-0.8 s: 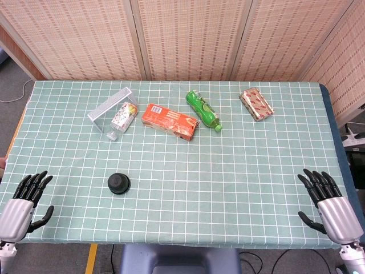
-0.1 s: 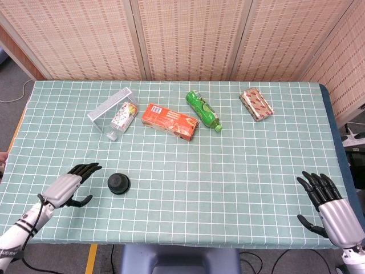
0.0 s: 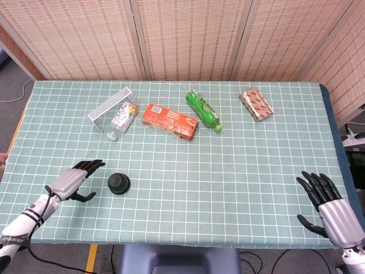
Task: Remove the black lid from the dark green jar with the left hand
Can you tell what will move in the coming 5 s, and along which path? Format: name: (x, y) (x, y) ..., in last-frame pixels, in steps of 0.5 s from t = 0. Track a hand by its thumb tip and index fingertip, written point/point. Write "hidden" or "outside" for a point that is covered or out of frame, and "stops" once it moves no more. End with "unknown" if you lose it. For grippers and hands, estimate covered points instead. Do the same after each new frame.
black dome-shaped lid: (118, 183) (118, 183) (118, 183) (118, 184) (117, 185) (117, 185) (121, 182) (128, 173) (131, 166) (109, 168) (100, 171)
round black base with white dice: (119, 184) (119, 184) (119, 184) (119, 185) (119, 186) (119, 187) (123, 183) (132, 174) (137, 167) (112, 169) (102, 173)
left robot hand: (95, 193)/(106, 164) (109, 190)/(124, 162) (113, 196)/(127, 171) (113, 196)/(127, 173) (113, 197)/(126, 174) (113, 197)/(126, 175) (118, 194)/(129, 171) (126, 185)/(136, 162) (130, 178)/(140, 153) (107, 180)/(117, 157) (97, 184)/(106, 160)

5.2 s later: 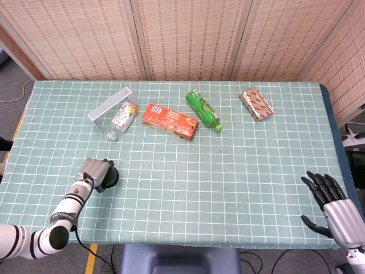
black dome-shaped lid: (107, 175) (110, 178) (111, 179) (111, 179) (112, 179) (115, 179) (117, 178) (114, 176) (102, 169) (94, 175) (98, 173)
round black base with white dice: (108, 177) (112, 179) (112, 180) (113, 180) (113, 180) (116, 180) stops
left robot hand: (104, 188)/(113, 164) (107, 188)/(116, 167) (107, 191)/(117, 168) (107, 190)/(121, 162) (108, 191)/(122, 163) (111, 190)/(125, 162) (112, 189)/(127, 160) (109, 187)/(124, 158) (98, 181)/(109, 151) (91, 186)/(97, 155) (95, 183)/(102, 151)

